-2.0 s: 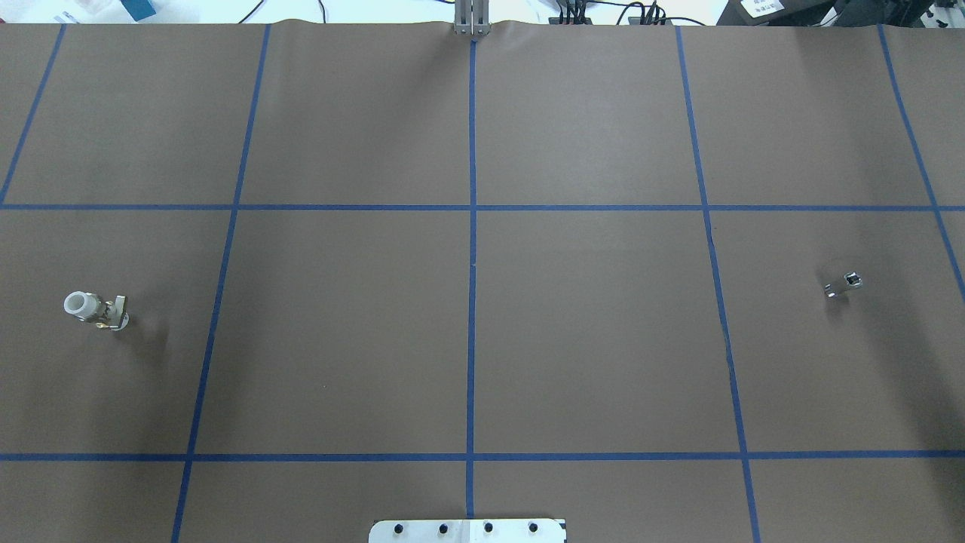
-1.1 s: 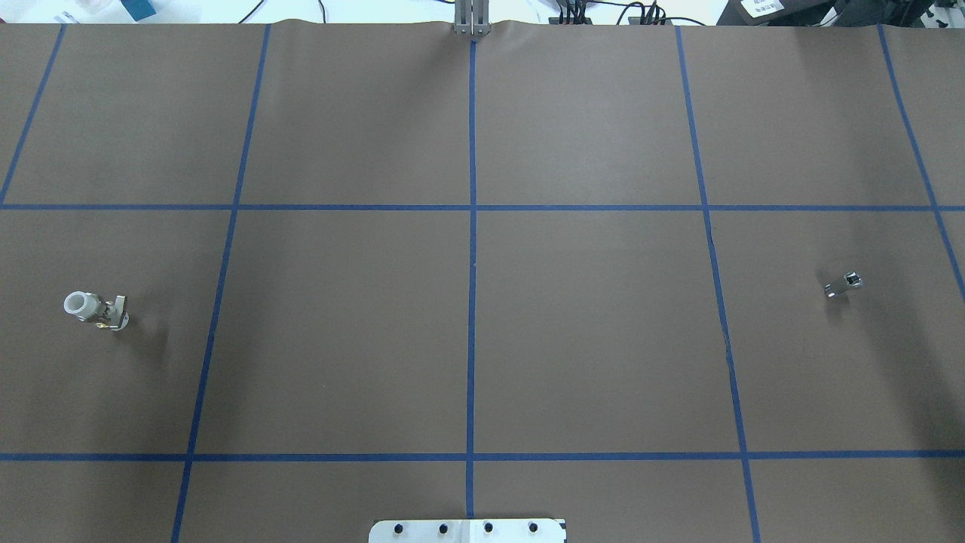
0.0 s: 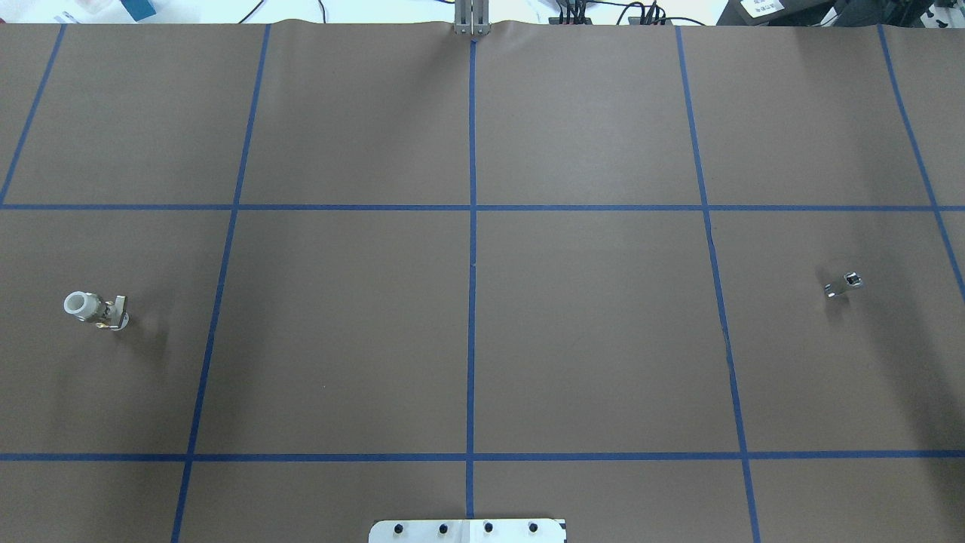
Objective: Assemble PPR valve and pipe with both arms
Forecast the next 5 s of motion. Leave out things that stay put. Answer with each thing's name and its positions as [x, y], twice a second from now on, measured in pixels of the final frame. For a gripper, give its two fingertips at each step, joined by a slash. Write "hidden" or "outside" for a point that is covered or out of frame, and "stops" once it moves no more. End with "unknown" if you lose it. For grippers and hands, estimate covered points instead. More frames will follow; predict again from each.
white PPR valve with handle: [98, 311] [98, 311] [98, 311] [98, 311] [98, 311] [98, 311] [98, 311] [101, 311] [123, 298] [253, 283] [374, 259]
robot's left gripper: outside outside outside outside/[37, 259] [32, 290]/[93, 297] [46, 304]/[101, 311] [55, 304]/[104, 311] [74, 306]/[97, 309] [90, 298]/[113, 300] [220, 267]/[244, 267] [377, 270]/[402, 267]

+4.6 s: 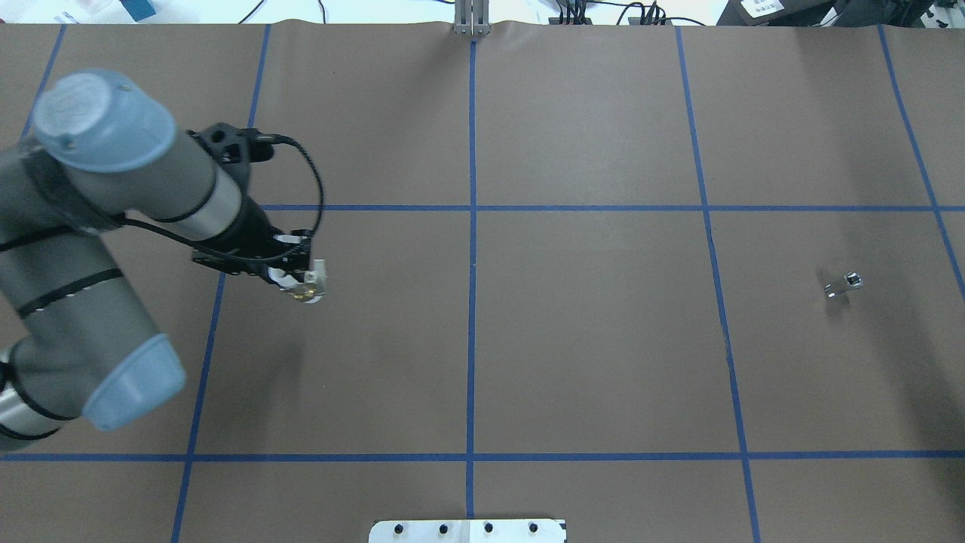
white PPR valve with handle: [297, 279] [405, 251] [474, 234] stops
robot's left gripper: [269, 274]/[294, 272] [411, 256]/[436, 254] [463, 225]/[486, 223] [462, 226]/[485, 224] [461, 229]/[483, 227] [461, 230]/[483, 228] [462, 232]/[484, 231] [461, 233]/[483, 232] [459, 233]/[484, 231] [445, 231]/[502, 226] [373, 244]/[435, 238]
robot's right gripper: outside outside outside outside outside outside outside outside outside outside [928, 275]/outside

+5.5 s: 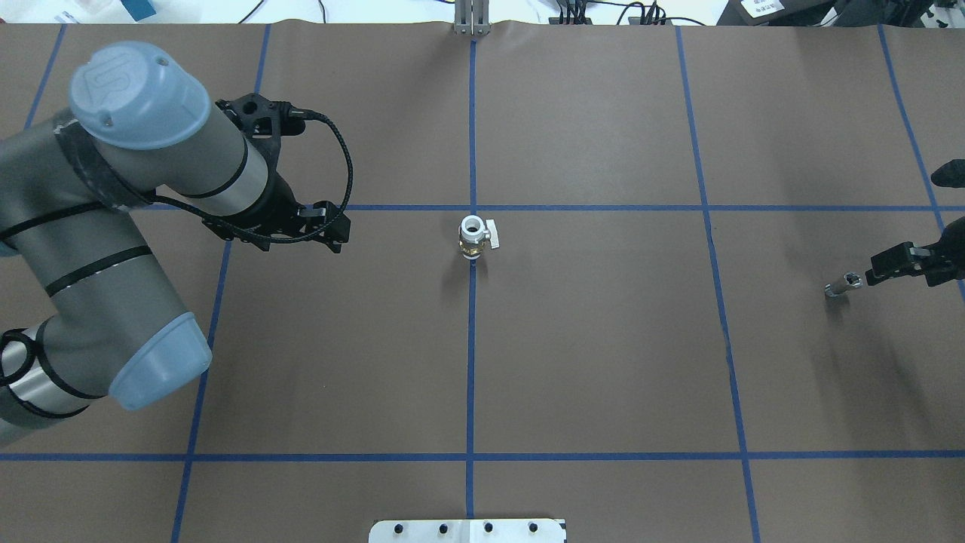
small chrome pipe fitting: [843, 285] [843, 285] [843, 285] [843, 285] [843, 285] [832, 273] [767, 221] [618, 186] [514, 197] [477, 211] [467, 214]
robot's left gripper: [274, 243]/[338, 246] [258, 240]/[323, 243] [256, 238]/[322, 241] [256, 239]/[322, 242] [256, 239]/[322, 242] [257, 238]/[322, 241] [231, 230]/[296, 236] [195, 229]/[260, 239] [174, 229]/[239, 242] [166, 230]/[230, 244] [163, 230]/[227, 244]
robot's right gripper: [870, 280]/[926, 281] [833, 271]/[885, 274] [829, 276]/[878, 279] [828, 280]/[873, 282] [835, 283]/[861, 285] [830, 276]/[846, 277] [760, 220]/[778, 222] [613, 182]/[632, 187] [497, 193]/[515, 200] [471, 210]/[489, 217] [460, 213]/[477, 219]

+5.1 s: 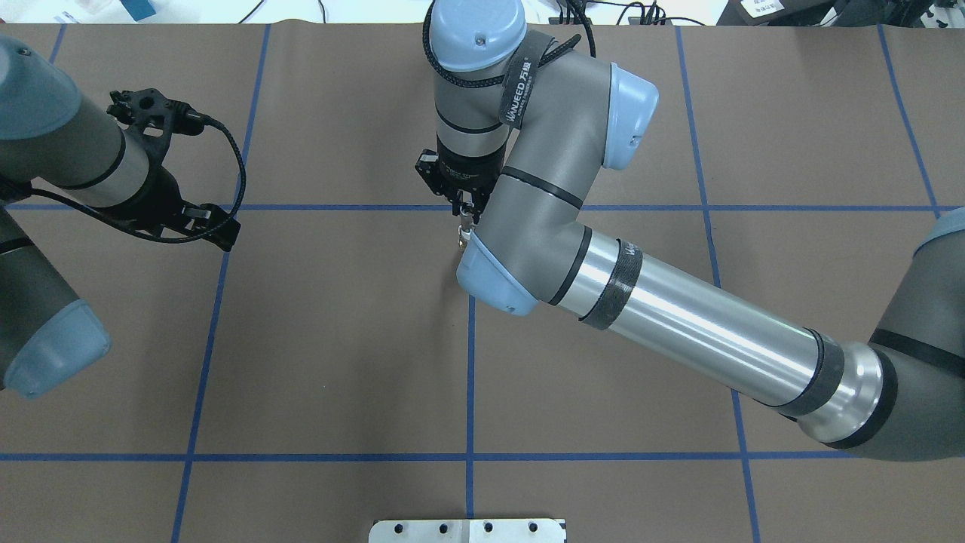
robot's right gripper: [460, 213]/[477, 219] [460, 210]/[478, 216] [460, 207]/[477, 214] [462, 205]/[479, 212] [468, 209]/[485, 215] [466, 210]/[483, 216] [467, 212]/[484, 219] [468, 216]/[485, 222] [469, 217]/[485, 223] [467, 216]/[485, 222] [454, 208]/[497, 225]

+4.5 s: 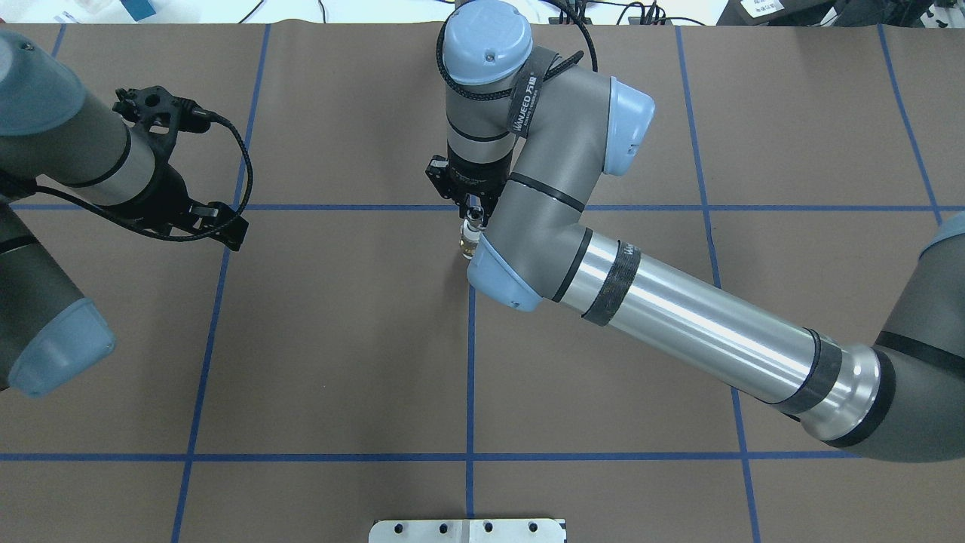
robot's left gripper: [172, 230]/[236, 243] [172, 229]/[236, 243] [173, 230]/[237, 243] [148, 216]/[214, 229] [35, 200]/[100, 220] outside outside outside outside outside outside
robot's right gripper: [467, 216]/[485, 222] [454, 208]/[497, 225] [450, 193]/[508, 216] [592, 203]/[654, 221] [799, 209]/[864, 208] outside outside outside outside stops

